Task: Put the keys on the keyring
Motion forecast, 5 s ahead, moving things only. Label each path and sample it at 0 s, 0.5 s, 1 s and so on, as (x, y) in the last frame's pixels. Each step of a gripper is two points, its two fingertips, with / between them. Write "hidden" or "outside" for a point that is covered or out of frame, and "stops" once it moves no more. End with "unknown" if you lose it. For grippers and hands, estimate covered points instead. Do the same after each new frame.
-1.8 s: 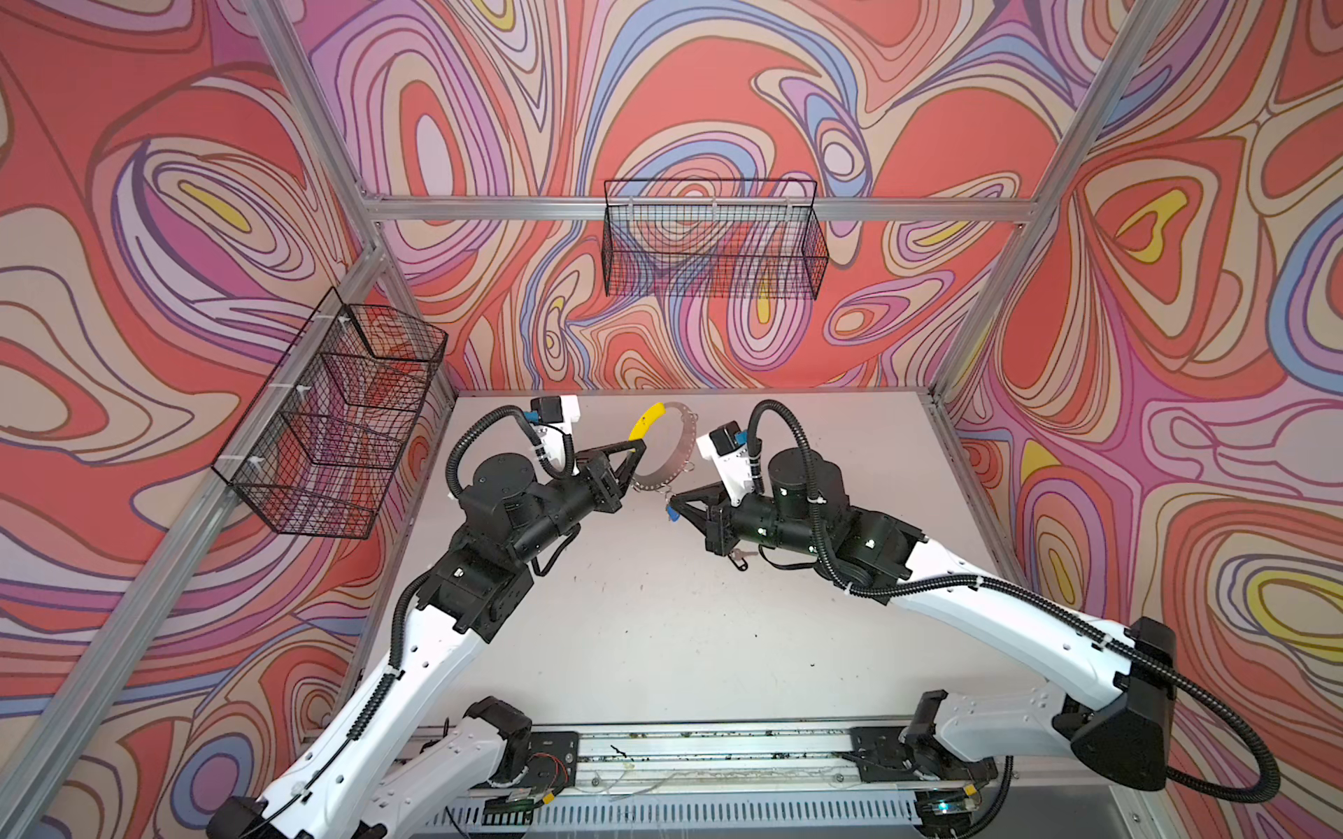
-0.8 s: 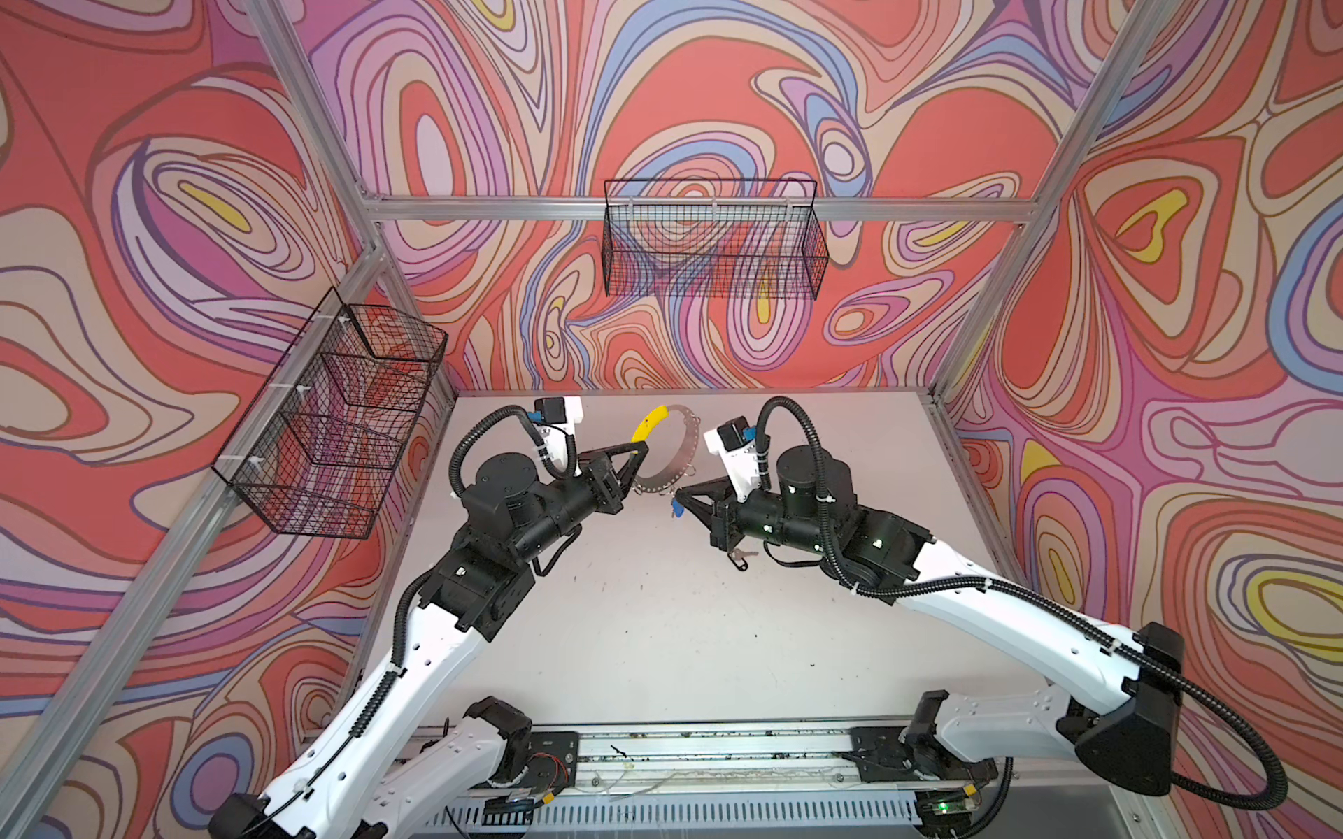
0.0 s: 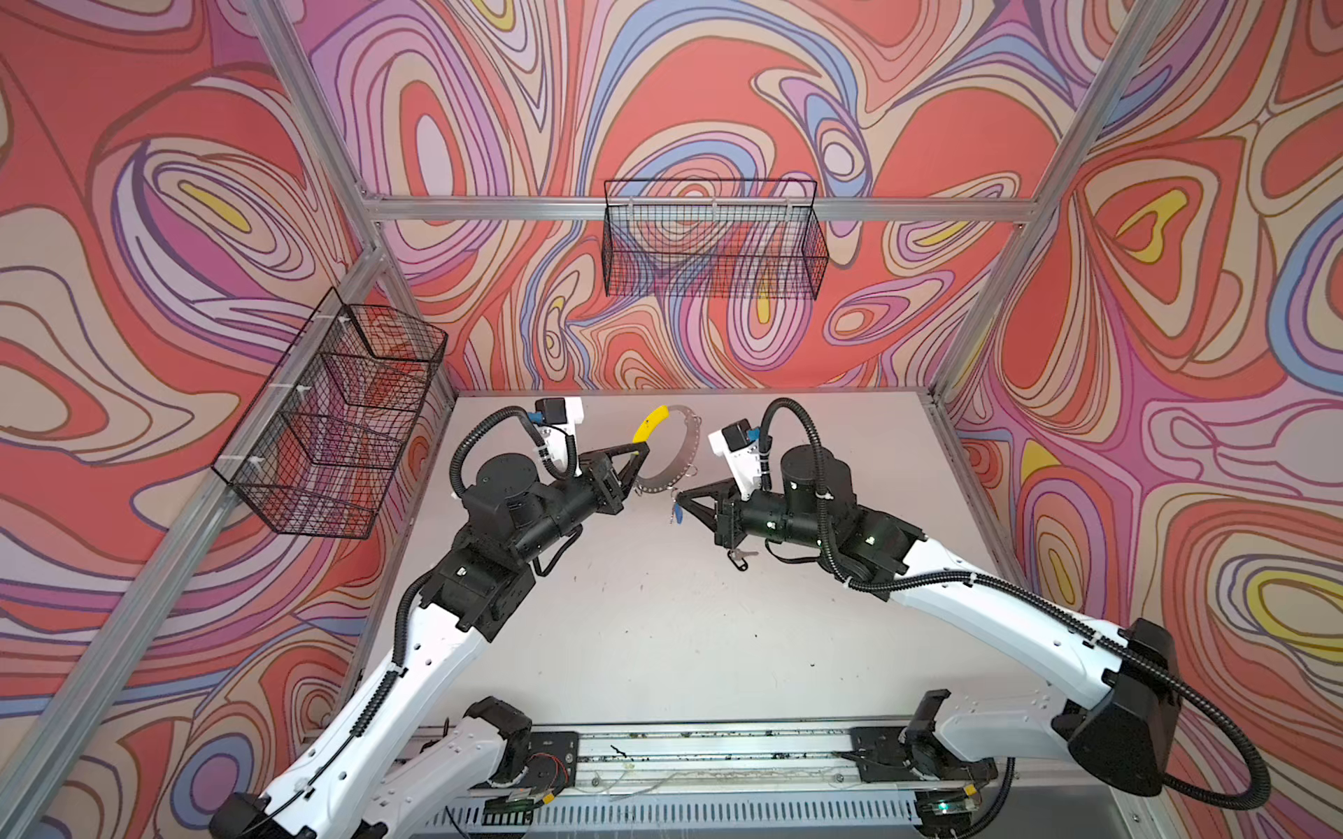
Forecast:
large metal keyring with yellow grip: (665, 449) (665, 448) (665, 447) (665, 447) (665, 447) (664, 447) (663, 448) (668, 481) (675, 526) (678, 541) (679, 539)
key with blue tag: (678, 510) (677, 510) (676, 510) (676, 510) (674, 510) (675, 507) (673, 508) (670, 521) (674, 535) stops
robot's left gripper: (645, 447)/(646, 447) (649, 447)/(650, 446) (643, 445)/(644, 445) (643, 447)/(643, 446) (643, 447)/(643, 446) (643, 448)/(644, 447) (643, 444)/(644, 443) (638, 467)/(649, 460) (636, 513)/(648, 504) (670, 550)/(686, 551) (668, 550)/(689, 555)

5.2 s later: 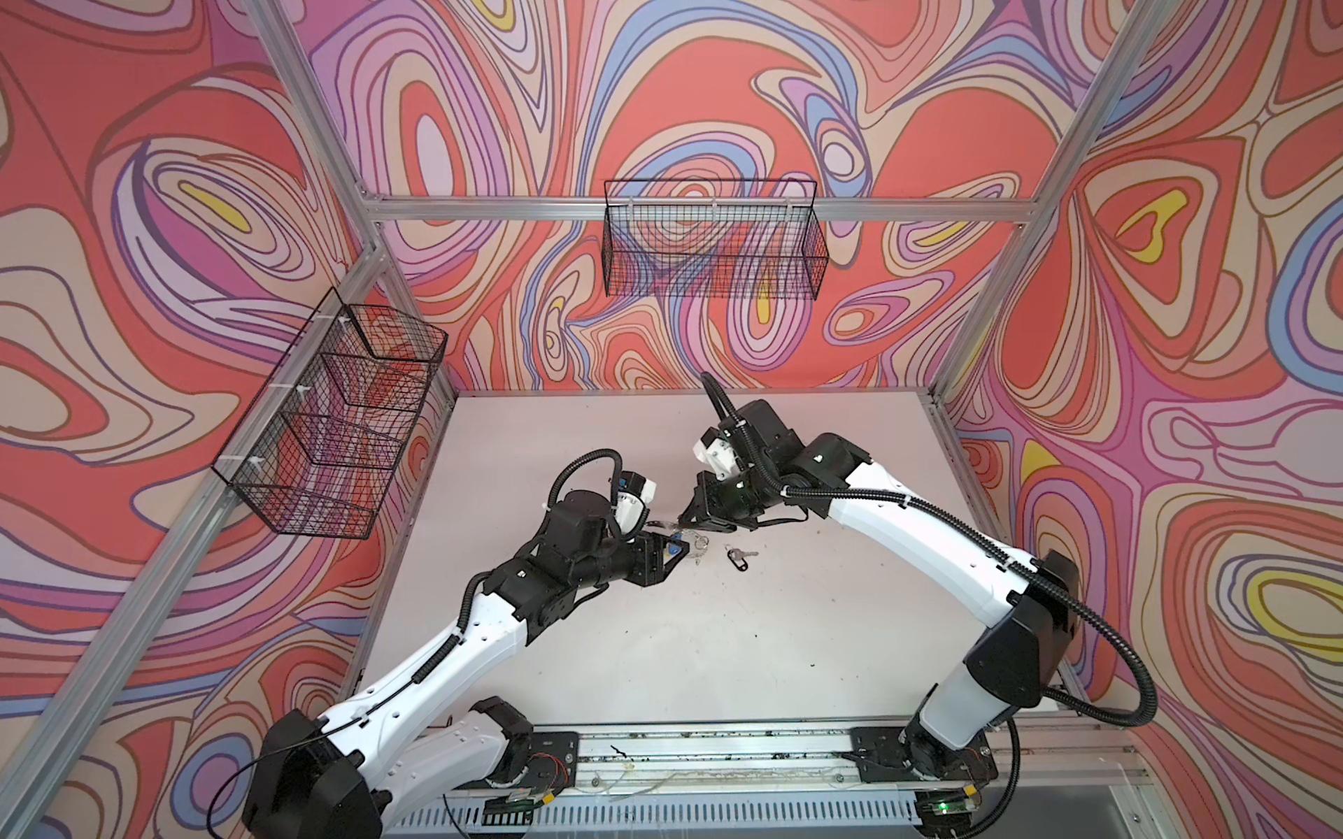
robot's left gripper: (667, 542)/(688, 548) (676, 542)/(676, 542) (663, 546)/(673, 547) (637, 544)/(652, 547) (665, 531)/(674, 541) (677, 514)/(677, 514) (664, 520)/(672, 527) (670, 520)/(678, 528) (675, 515)/(680, 520) (679, 519)/(679, 519) (682, 524)/(682, 524)

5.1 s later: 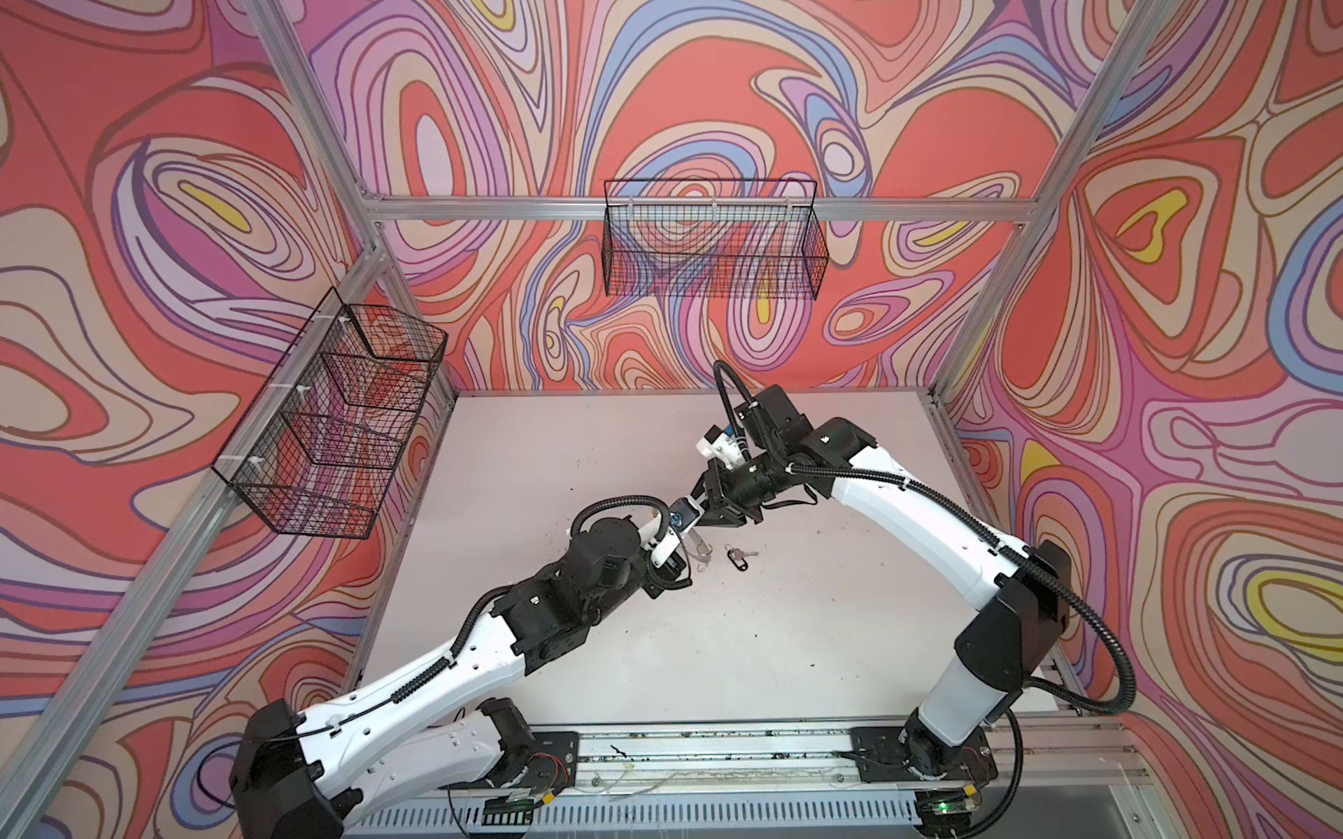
large metal keyring with yellow grip: (688, 541) (701, 552) (699, 547) (698, 547) (695, 544) (686, 537) (688, 535) (687, 535) (683, 527) (679, 514) (684, 505)
key with blue tag: hidden hidden (693, 547) (686, 551) (687, 549) (690, 547) (687, 540) (685, 542) (684, 534) (684, 521) (684, 510)
robot's left gripper: (683, 525)/(683, 525) (688, 530)/(688, 530) (696, 529)/(696, 529) (693, 534)/(693, 534) (693, 533)/(693, 533) (693, 528)/(693, 528) (682, 512)/(700, 523) (686, 515)/(691, 518) (689, 512)/(689, 512) (686, 500)/(686, 500) (691, 488)/(691, 488)
robot's right gripper: (679, 517)/(687, 521) (696, 497)/(709, 503) (697, 541)/(716, 528) (690, 542)/(709, 523) (691, 536)/(699, 527) (691, 532)/(691, 532) (689, 533)/(689, 533) (688, 530)/(688, 530) (687, 531)/(687, 531) (682, 539)/(701, 518) (671, 517)/(696, 493)

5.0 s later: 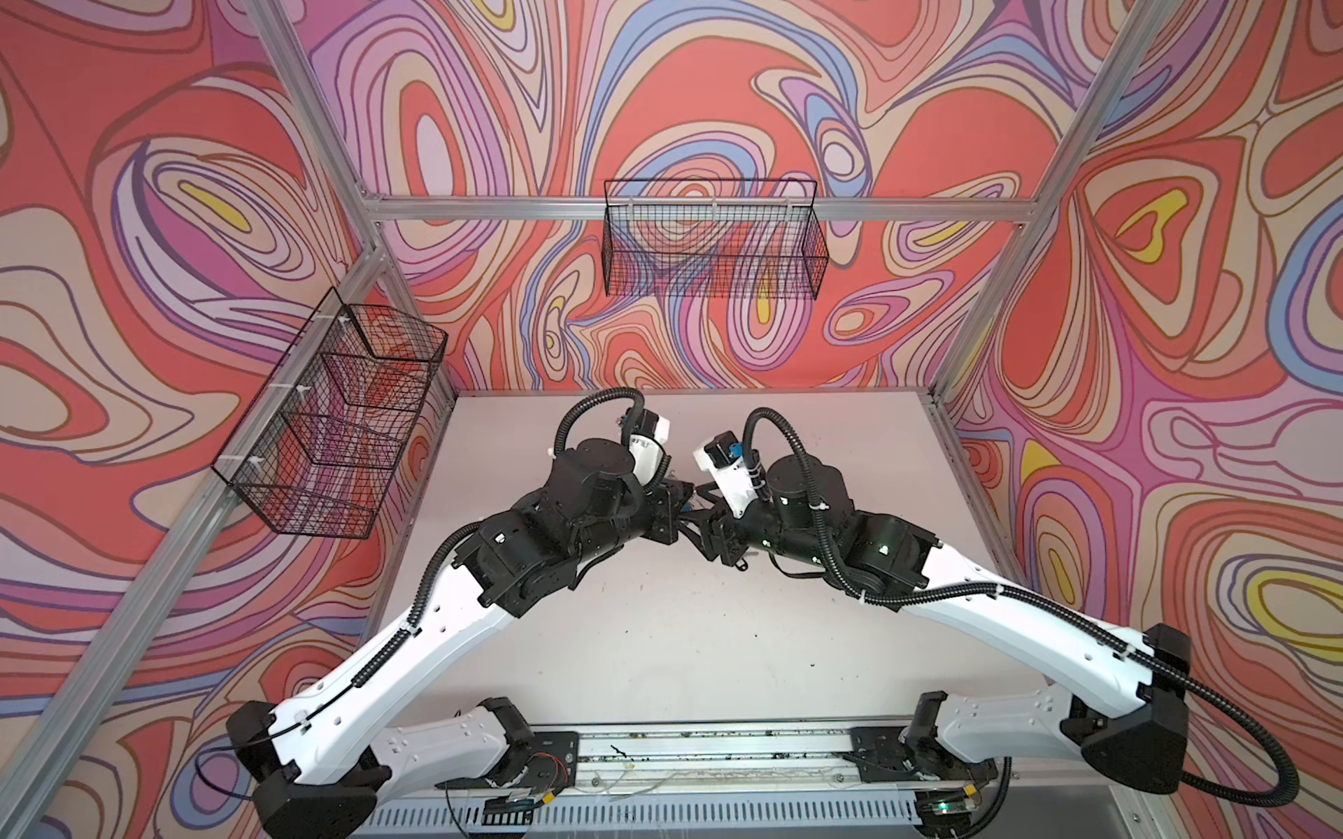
key with blue tag: (684, 510) hidden hidden hidden (685, 494) (680, 495) hidden hidden hidden (674, 539) (671, 530)
robot's left gripper: (691, 488)/(691, 488) (689, 478)/(689, 478) (688, 480)/(688, 480) (678, 479)/(689, 482) (672, 482)/(689, 486) (682, 475)/(694, 480) (690, 473)/(690, 473) (685, 472)/(685, 472) (680, 511)/(680, 511) stops
robot's right gripper: (671, 517)/(696, 493) (680, 493)/(697, 482) (687, 496)/(687, 496) (689, 496)/(689, 496) (687, 489)/(687, 489) (683, 490)/(683, 490) (682, 491)/(682, 491) (683, 487)/(683, 487) (687, 518)/(688, 517) (674, 539)/(697, 510) (664, 535)/(686, 508)

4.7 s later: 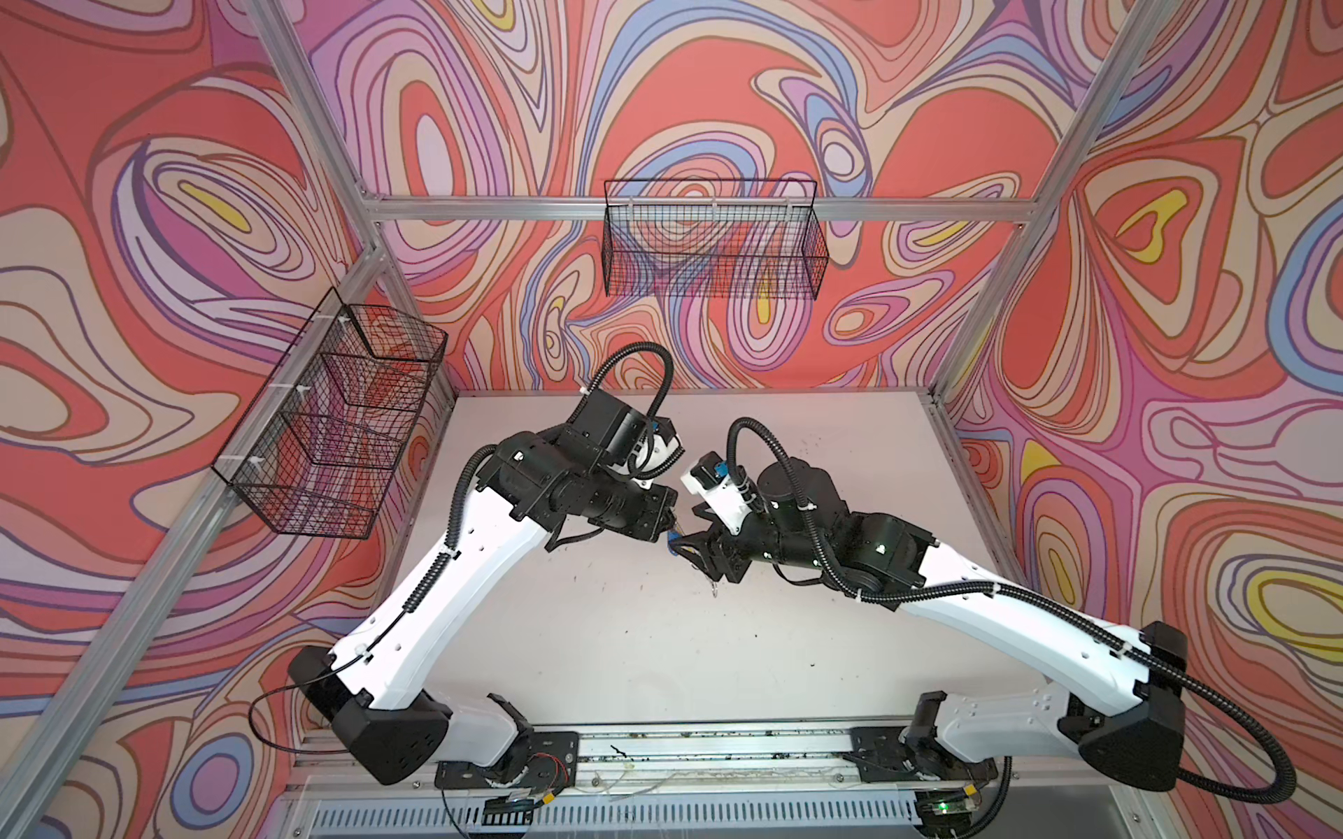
large metal keyring with yellow grip: (692, 537) (688, 524) (686, 524) (684, 523) (678, 518) (678, 518) (678, 518) (678, 518) (677, 518) (676, 516) (680, 505)
robot's left gripper: (672, 523)/(672, 523) (676, 515)/(676, 515) (677, 509)/(677, 509) (676, 507)/(678, 507) (650, 504)/(668, 507) (665, 488)/(679, 489) (677, 481)/(681, 481) (683, 476)/(689, 476) (680, 484)/(684, 484) (677, 482)/(677, 482) (678, 459)/(678, 459)
robot's right gripper: (671, 544)/(693, 514) (663, 527)/(684, 505) (676, 518)/(679, 515) (677, 516)/(677, 516) (677, 507)/(678, 506) (677, 504)/(677, 504) (677, 506)/(677, 505) (677, 505)/(677, 505) (677, 505)/(677, 505) (667, 511)/(680, 502) (653, 493)/(680, 475)

